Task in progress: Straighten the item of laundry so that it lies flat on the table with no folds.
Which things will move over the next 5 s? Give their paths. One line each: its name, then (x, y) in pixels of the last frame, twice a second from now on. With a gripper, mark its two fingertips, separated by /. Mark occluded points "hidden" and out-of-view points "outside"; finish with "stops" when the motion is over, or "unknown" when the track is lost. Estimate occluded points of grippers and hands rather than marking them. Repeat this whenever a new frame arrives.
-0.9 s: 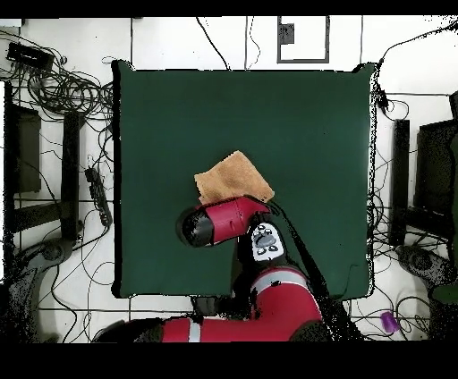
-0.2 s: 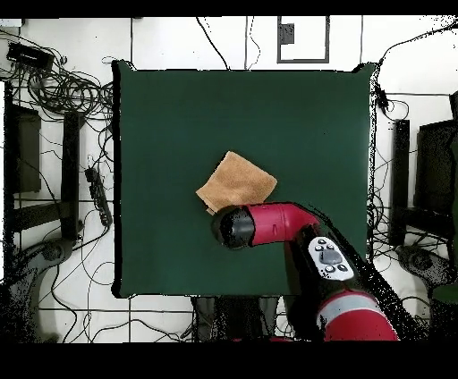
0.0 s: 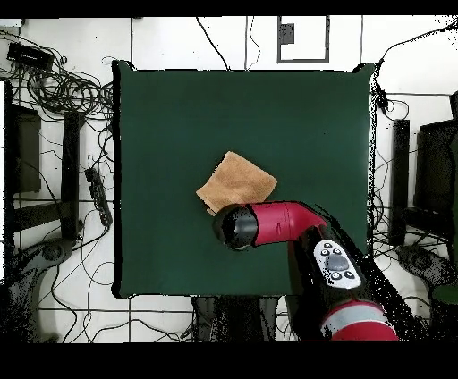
gripper: (232, 222)/(245, 220) (229, 222)/(244, 220) (221, 220)/(236, 218) (206, 216)/(220, 213) (192, 211)/(204, 204) (196, 210)/(205, 202) (197, 207)/(206, 198) (195, 208)/(204, 199) (190, 206)/(202, 197) (194, 194)/(206, 185) (198, 182)/(210, 173)

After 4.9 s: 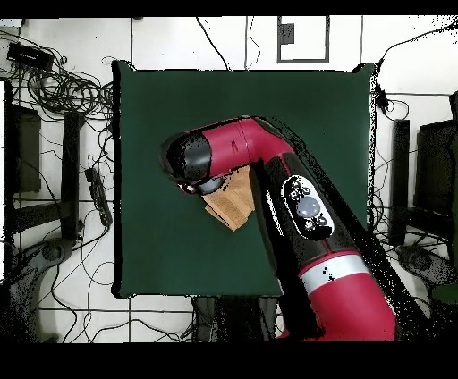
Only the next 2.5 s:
gripper: (197, 184)/(209, 175) (199, 176)/(211, 166) (203, 179)/(214, 170) (215, 177)/(226, 168) (221, 181)/(232, 173) (216, 198)/(226, 188)

